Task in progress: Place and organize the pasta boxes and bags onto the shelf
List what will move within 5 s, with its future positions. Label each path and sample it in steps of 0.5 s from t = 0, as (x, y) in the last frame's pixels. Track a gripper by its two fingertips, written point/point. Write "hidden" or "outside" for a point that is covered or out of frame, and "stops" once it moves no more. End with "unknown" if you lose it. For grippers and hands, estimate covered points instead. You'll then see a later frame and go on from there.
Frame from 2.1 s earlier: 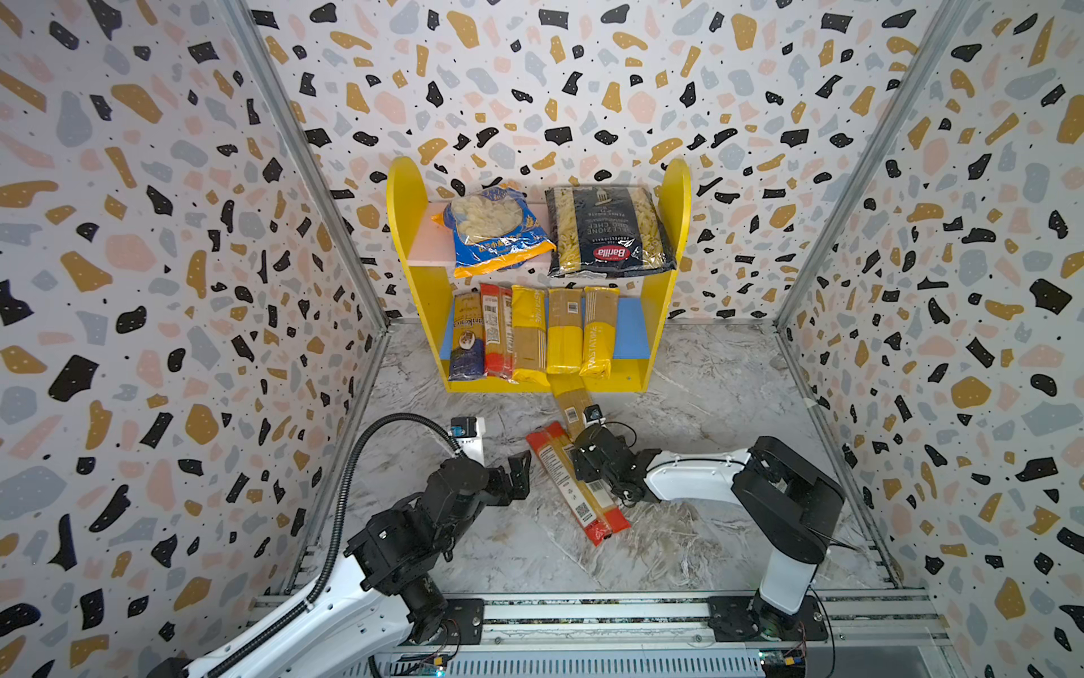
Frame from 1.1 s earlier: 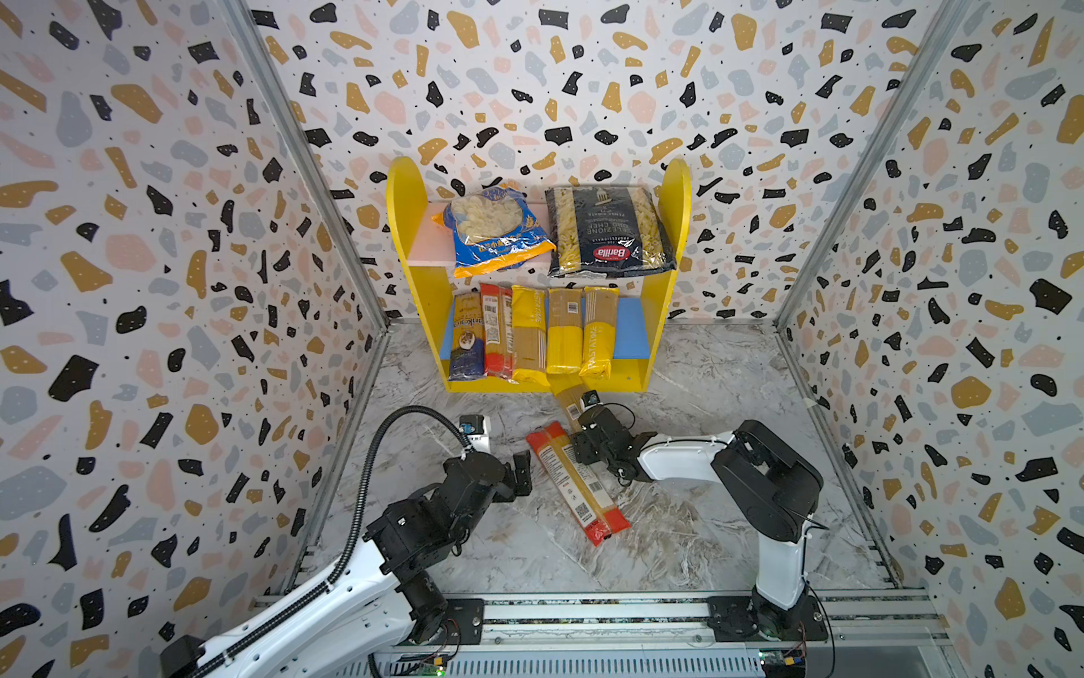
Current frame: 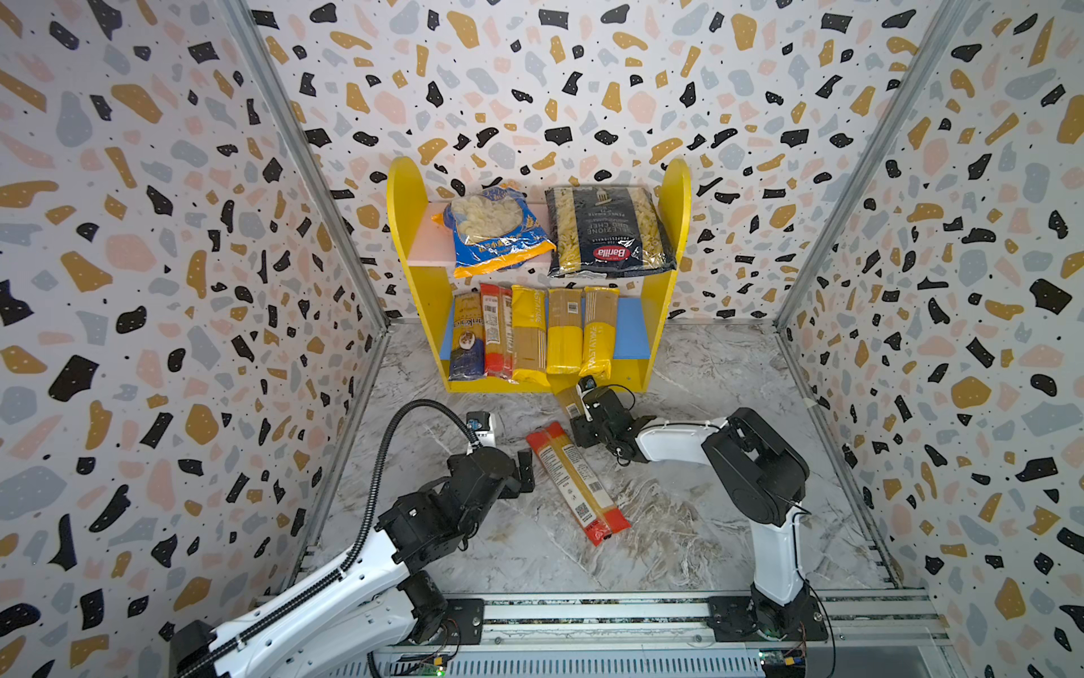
yellow and brown spaghetti pack: (576, 402) (586, 396) (596, 391) (605, 385) (605, 377) stops
robot's left gripper: (482, 454)/(530, 452) (480, 452)/(529, 451) (479, 447)/(528, 445) (479, 445)/(528, 443) (480, 442)/(530, 441) (480, 442)/(529, 441) (478, 442)/(527, 440) (468, 453)/(516, 449) (468, 470)/(514, 463) stops
robot's right gripper: (571, 426)/(595, 418) (579, 425)/(591, 422) (596, 420)/(607, 420) (604, 407)/(615, 407) (602, 395)/(614, 396) (594, 390)/(618, 393) (601, 392)/(629, 394) (576, 464)/(610, 451) (586, 522)/(620, 500) (577, 527)/(611, 504) (570, 527)/(599, 506)

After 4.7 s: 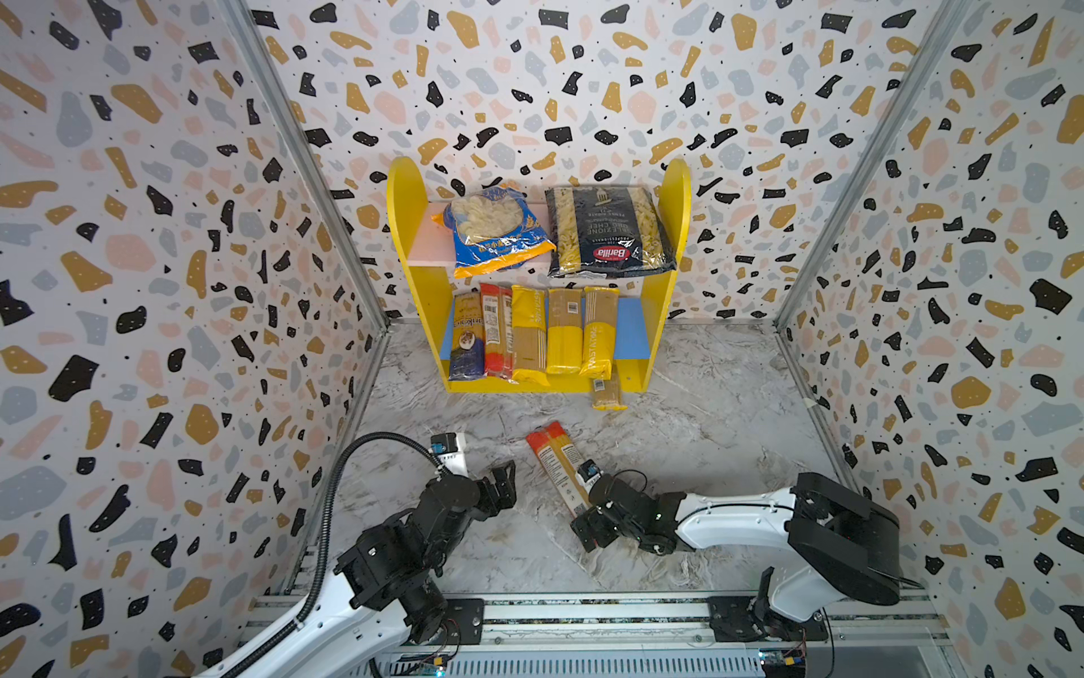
red-ended spaghetti pack: (574, 481) (564, 476) (576, 475) (565, 452) (554, 430) (552, 412) (552, 396) (552, 380) stops
robot's left gripper: (468, 472)/(514, 464) (467, 472)/(512, 464) (465, 472)/(510, 464) (458, 463)/(504, 454) (454, 462)/(501, 451) (448, 459)/(496, 447) stops
robot's right gripper: (573, 529)/(606, 503) (574, 516)/(587, 508) (587, 508)/(597, 504) (576, 476)/(586, 474) (567, 456)/(576, 455) (566, 415)/(574, 415) (559, 401)/(567, 402) (547, 391)/(561, 394) (547, 389)/(567, 394) (554, 397)/(568, 399) (550, 417)/(562, 418)

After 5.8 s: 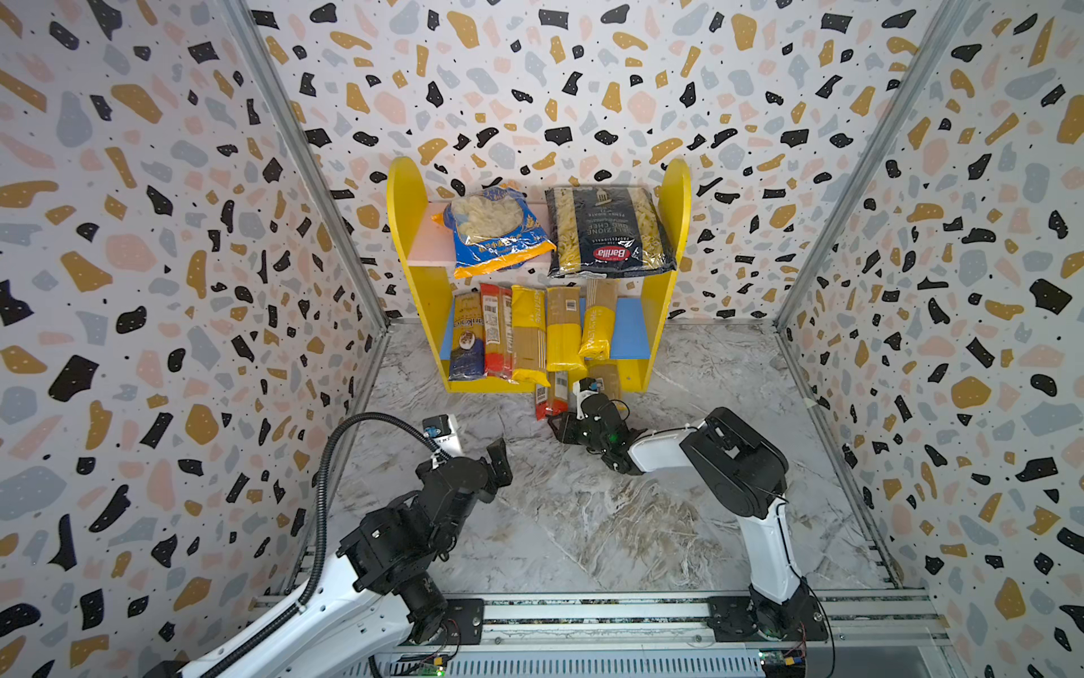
robot's left gripper: (454, 453)/(503, 442) (458, 450)/(508, 439) (456, 455)/(505, 442) (461, 422)/(511, 412) (428, 425)/(476, 414) (401, 430)/(446, 414) (399, 435)/(444, 417) (397, 438)/(442, 419) (397, 446)/(443, 427) (407, 429)/(452, 416) (410, 428)/(455, 416)
robot's right gripper: (550, 418)/(561, 420) (546, 408)/(563, 411) (548, 427)/(577, 426) (637, 438)/(675, 433) (675, 436)/(721, 431) (725, 410)/(770, 421) (721, 412)/(764, 419) (717, 421)/(761, 425) (714, 418)/(757, 420) stops

